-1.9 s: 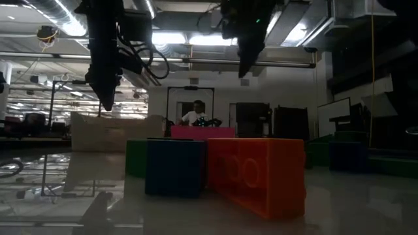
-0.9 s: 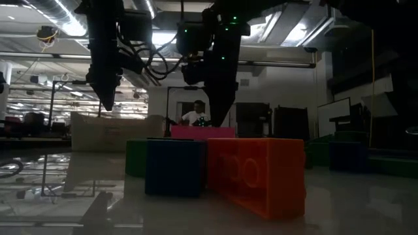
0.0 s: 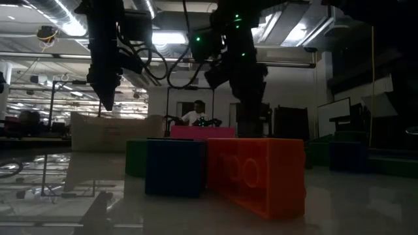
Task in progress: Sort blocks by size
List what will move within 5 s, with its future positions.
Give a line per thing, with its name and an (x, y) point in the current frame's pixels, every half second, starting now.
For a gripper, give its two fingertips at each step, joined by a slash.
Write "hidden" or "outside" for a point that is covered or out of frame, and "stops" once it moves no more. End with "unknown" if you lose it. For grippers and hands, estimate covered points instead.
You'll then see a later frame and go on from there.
small green block: hidden hidden hidden hidden hidden hidden hidden hidden (185, 104) (167, 99) hidden
robot's left gripper: (111, 105)/(109, 109) (111, 105)/(109, 109) (112, 105)/(111, 109) (114, 105)/(113, 109) (114, 105)/(113, 109) (114, 105)/(113, 109) (114, 105)/(113, 109) (116, 104)/(114, 109) (114, 83)/(116, 86) (113, 74)/(116, 75) (111, 75)/(118, 75)
robot's right gripper: (254, 115)/(251, 116) (286, 105)/(279, 107) (250, 109)/(259, 113) (223, 120)/(237, 125) (211, 117)/(228, 122) (209, 125)/(227, 128) (208, 148)/(227, 150) (206, 146)/(215, 145) (168, 97)/(175, 98) (161, 80)/(168, 81) (134, 85)/(144, 84)

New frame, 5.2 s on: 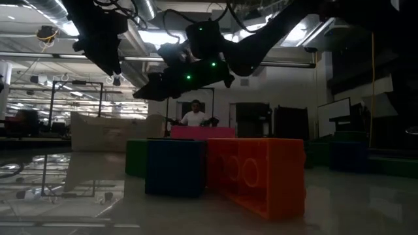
dark blue block: (170, 152) (170, 152) (170, 152) (170, 152) hidden (182, 113) (153, 97) (132, 122) stops
long dark green block: (351, 138) (351, 138) (351, 138) (351, 138) (351, 138) (351, 138) (351, 138) (351, 138) (350, 138) (333, 131) (258, 92)
large green block: (142, 158) (142, 158) (142, 158) (142, 158) (141, 158) (133, 160) stops
robot's left gripper: (112, 74)/(119, 73) (143, 66)/(143, 59) (168, 106)/(166, 102) (174, 139)/(173, 137) (173, 144)/(173, 144) (190, 98)/(190, 96) (147, 90)/(148, 91) (133, 98)/(137, 100) stops
robot's right gripper: (135, 89)/(145, 86) (197, 84)/(196, 76) (248, 67)/(242, 61) (274, 78)/(266, 74) (304, 102)/(293, 98) (309, 107)/(292, 107) (310, 109)/(295, 110) (312, 109)/(297, 111) (324, 140)/(309, 139) (314, 145)/(307, 145) (245, 90)/(242, 89)

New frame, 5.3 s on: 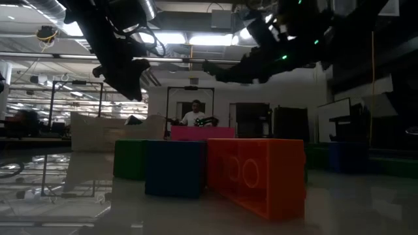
long dark green block: (214, 69) (178, 75) (142, 81) (131, 111) (124, 121) (123, 123) (123, 123) (123, 123) (123, 123) (123, 123) (118, 122)
flat dark grey block: hidden hidden hidden hidden hidden hidden hidden hidden (176, 82) (137, 100) hidden
robot's left gripper: (133, 98)/(140, 100) (138, 89)/(145, 89) (134, 65)/(140, 62) (135, 62)/(140, 58) (141, 71)/(144, 66) (175, 110)/(170, 109) (174, 141)/(166, 142) (170, 154)/(166, 155) (178, 94)/(175, 93) (129, 95)/(130, 97) (125, 99)/(128, 102)
robot's right gripper: (215, 72)/(217, 71) (168, 81)/(172, 79) (142, 84)/(147, 80) (143, 91)/(149, 85) (180, 93)/(180, 86) (231, 72)/(225, 68) (259, 66)/(249, 65) (279, 92)/(265, 94) (276, 124)/(260, 125) (264, 134)/(250, 127) (265, 141)/(251, 135)

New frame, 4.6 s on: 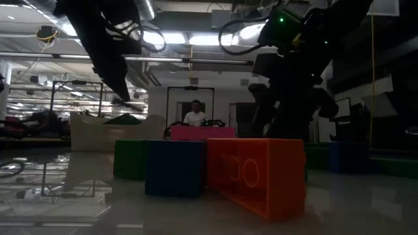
flat brown block: hidden hidden hidden hidden hidden hidden hidden hidden (194, 131) (163, 96) (129, 107)
robot's left gripper: (127, 98)/(128, 100) (125, 100)/(128, 103) (126, 100)/(129, 103) (126, 100)/(129, 103) (126, 102)/(129, 104) (126, 102)/(129, 104) (126, 102)/(129, 103) (126, 102)/(129, 103) (126, 101)/(129, 102) (125, 81)/(130, 80) (126, 73)/(131, 69)
robot's right gripper: (263, 134)/(249, 127) (264, 145)/(250, 139) (264, 157)/(251, 149) (219, 115)/(218, 114) (195, 75)/(194, 74) (217, 98)/(216, 97) (227, 138)/(218, 133) (228, 146)/(222, 143) (209, 139)/(206, 137) (159, 84)/(161, 82) (142, 91)/(146, 87)

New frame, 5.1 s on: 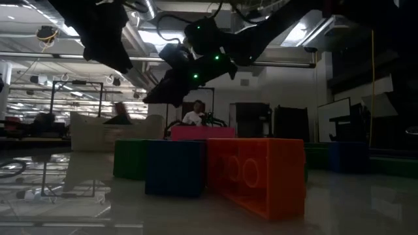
tiny dark block: hidden hidden hidden hidden hidden hidden hidden (199, 103) (192, 109) hidden hidden
robot's left gripper: (127, 72)/(131, 68) (151, 67)/(144, 57) (146, 124)/(134, 116) (146, 142)/(133, 138) (144, 152)/(131, 150) (149, 151)/(143, 149) (200, 100)/(198, 99) (189, 97)/(192, 99) (185, 110)/(190, 111) (185, 110)/(190, 112) (184, 112)/(189, 114)
robot's right gripper: (145, 94)/(149, 88) (209, 76)/(206, 73) (230, 74)/(225, 72) (232, 76)/(227, 74) (233, 76)/(228, 75) (248, 63)/(241, 63) (281, 78)/(272, 77) (302, 104)/(287, 106) (302, 112)/(299, 114) (314, 117)/(323, 119) (315, 144)/(328, 144)

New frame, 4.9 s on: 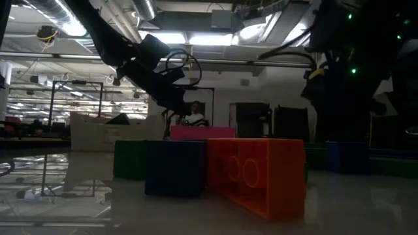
flat red block: hidden hidden hidden (225, 84) (180, 80) (152, 87) hidden hidden hidden hidden hidden
robot's left gripper: (184, 112)/(189, 114) (184, 113)/(188, 115) (181, 109)/(185, 112) (158, 91)/(161, 91) (127, 90)/(131, 86) (116, 86)/(119, 80) (121, 78)/(122, 69) (154, 68)/(151, 57) (183, 92)/(179, 87) (193, 122)/(192, 119) (188, 118)/(192, 116)
robot's right gripper: (316, 140)/(328, 139) (312, 156)/(324, 155) (286, 139)/(292, 139) (223, 81)/(227, 82) (169, 67)/(172, 67) (142, 79)/(146, 78) (140, 85)/(147, 82) (189, 85)/(188, 80) (221, 79)/(216, 75) (239, 87)/(231, 83) (241, 88)/(233, 84)

